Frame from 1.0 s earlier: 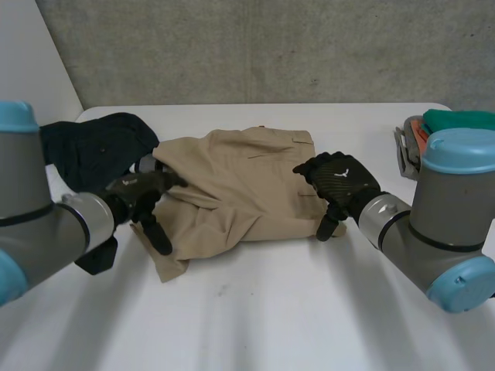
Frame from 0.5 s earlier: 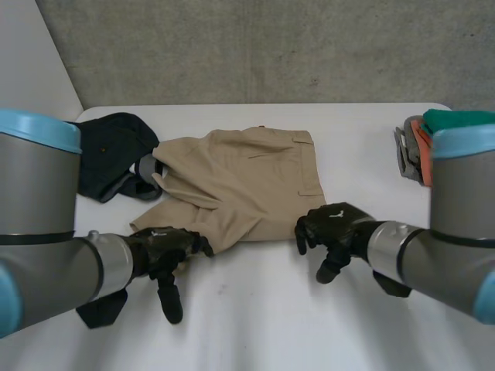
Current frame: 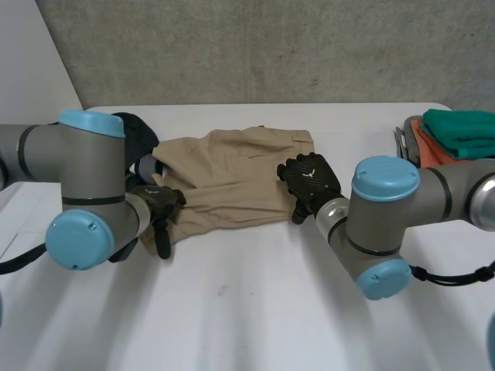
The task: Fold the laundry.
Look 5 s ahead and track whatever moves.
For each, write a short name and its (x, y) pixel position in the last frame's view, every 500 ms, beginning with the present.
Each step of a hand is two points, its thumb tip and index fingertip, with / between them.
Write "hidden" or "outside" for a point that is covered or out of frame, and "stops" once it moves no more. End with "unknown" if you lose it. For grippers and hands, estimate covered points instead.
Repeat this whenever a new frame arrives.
khaki shorts: (232, 185) (235, 178) (235, 174) (238, 176) (245, 180) (251, 184) (185, 177) (159, 175) (164, 174) (174, 174) (176, 199)
left gloved robot hand: (165, 256)/(183, 203) (164, 217)/(181, 180) (162, 201)/(178, 171) (159, 175)/(173, 146) (157, 132)/(168, 103) (155, 89)/(163, 60) (186, 100)/(192, 83) (175, 151)/(190, 103) (166, 176)/(184, 124) (176, 165)/(189, 145) (152, 250)/(170, 223)
right gloved robot hand: (297, 221)/(281, 178) (316, 206)/(295, 151) (311, 215)/(292, 169) (312, 194)/(298, 163) (327, 144)/(317, 122) (343, 94)/(336, 80) (313, 117)/(298, 61) (313, 143)/(292, 76) (320, 150)/(295, 87) (317, 144)/(288, 78) (292, 197)/(254, 141)

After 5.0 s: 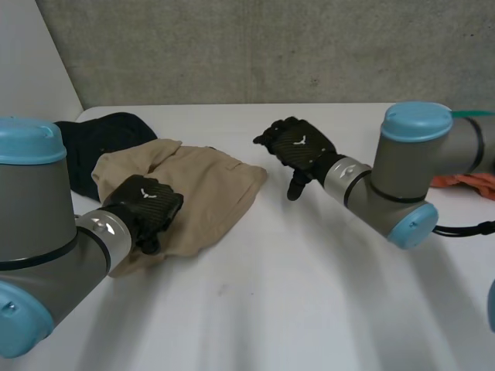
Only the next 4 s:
khaki shorts: (176, 199) (175, 201) (175, 198) (168, 193) (161, 188) (228, 267) (228, 120) (250, 141) (268, 209)
left gloved robot hand: (152, 250)/(170, 223) (142, 271)/(159, 224) (157, 243)/(162, 228) (140, 208)/(147, 191) (124, 172)/(131, 155) (159, 237)/(166, 222) (136, 15)/(148, 3) (150, 142)/(174, 118) (151, 280)/(180, 257)
right gloved robot hand: (292, 197)/(254, 141) (260, 201)/(230, 161) (253, 195)/(228, 166) (253, 186)/(235, 162) (252, 178)/(241, 158) (371, 272)/(333, 247) (345, 93)/(329, 73) (343, 151)/(330, 132) (376, 250)/(350, 229)

